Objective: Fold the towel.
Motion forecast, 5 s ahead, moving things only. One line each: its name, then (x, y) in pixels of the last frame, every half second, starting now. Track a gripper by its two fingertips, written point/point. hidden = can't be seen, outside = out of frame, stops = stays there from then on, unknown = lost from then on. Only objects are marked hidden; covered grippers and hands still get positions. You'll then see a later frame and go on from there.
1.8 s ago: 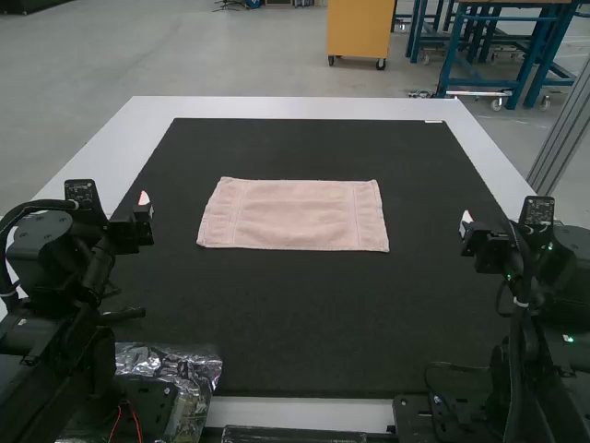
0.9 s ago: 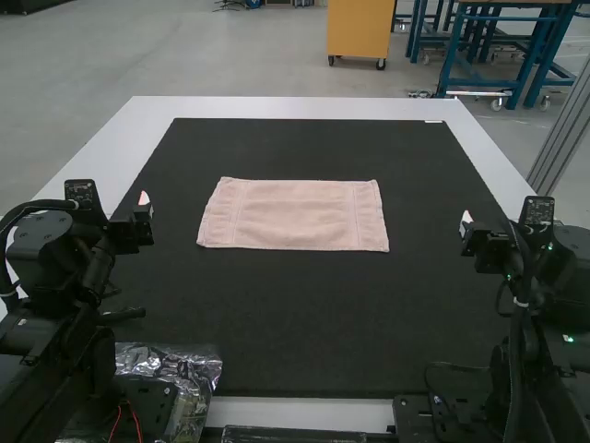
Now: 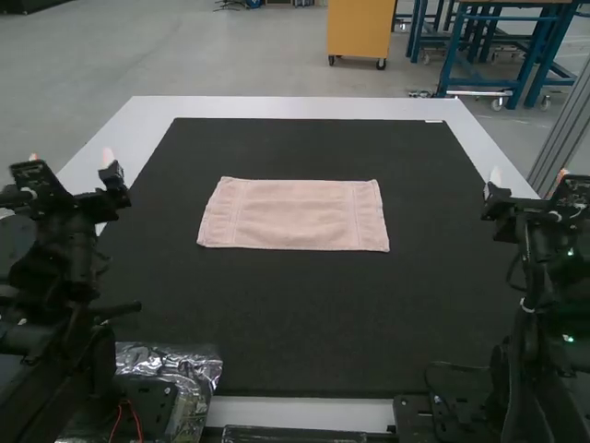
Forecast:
robot's left gripper: (41, 166)/(105, 152) outside/(73, 145) (17, 105)/(100, 113) (138, 107)/(186, 106) (173, 168)/(210, 162) (184, 193)/(218, 192) (189, 190)/(222, 192) (193, 193)/(225, 195) (191, 193)/(222, 195) (212, 194)/(212, 194) (209, 186)/(209, 186)
robot's right gripper: (498, 175)/(563, 176) (528, 165)/outside (526, 114)/outside (471, 121)/(518, 125) (424, 172)/(459, 175) (377, 193)/(408, 192) (368, 196)/(398, 194) (365, 196)/(393, 194) (363, 198)/(392, 192) (373, 196)/(373, 196) (373, 184)/(373, 184)

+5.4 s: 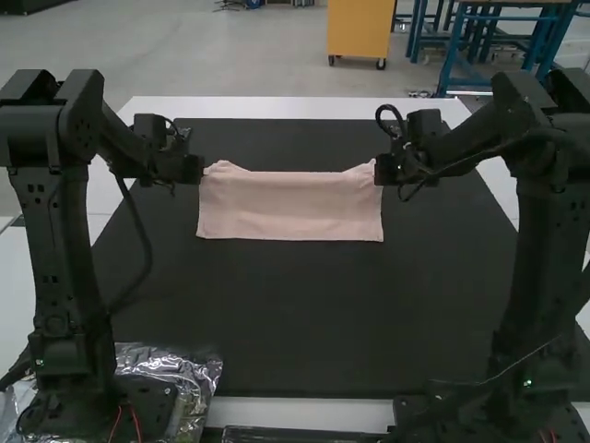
pink towel: (290, 204) (289, 214) (288, 221) (288, 222) (287, 222) (289, 222) (301, 226) (325, 225) (312, 222) (302, 222) (294, 223)
robot's left gripper: (204, 171)/(204, 171) (194, 193)/(194, 193) (192, 219)/(194, 219) (166, 218)/(199, 219) (162, 194)/(194, 193) (162, 193)/(194, 191) (160, 189)/(193, 188) (169, 185)/(202, 186) (162, 175)/(197, 177) (158, 182)/(194, 184) (158, 180)/(194, 182)
robot's right gripper: (376, 172)/(376, 172) (378, 196)/(378, 196) (377, 224)/(387, 223) (375, 213)/(405, 214) (372, 212)/(402, 213) (363, 226)/(386, 224) (384, 227)/(384, 227) (424, 208)/(424, 208) (336, 194)/(336, 194) (296, 200)/(296, 200) (270, 207)/(271, 206)

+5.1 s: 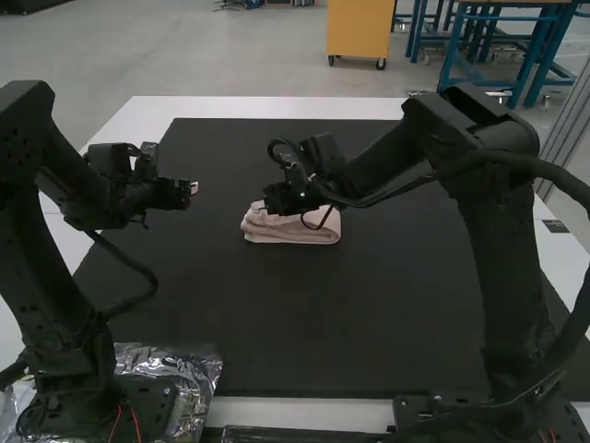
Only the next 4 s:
robot's left gripper: (158, 182)/(194, 184) (158, 186)/(194, 188) (140, 176)/(181, 178) (135, 153)/(180, 155) (144, 85)/(195, 89) (86, 45)/(150, 51) outside/(58, 42) (47, 90)/(121, 101) (120, 200)/(170, 199)
robot's right gripper: (256, 207)/(272, 203) (266, 165)/(266, 165) (274, 196)/(274, 196) (280, 221)/(280, 221) (298, 121)/(309, 120) outside outside (506, 102)/(576, 95) (465, 218)/(520, 215)

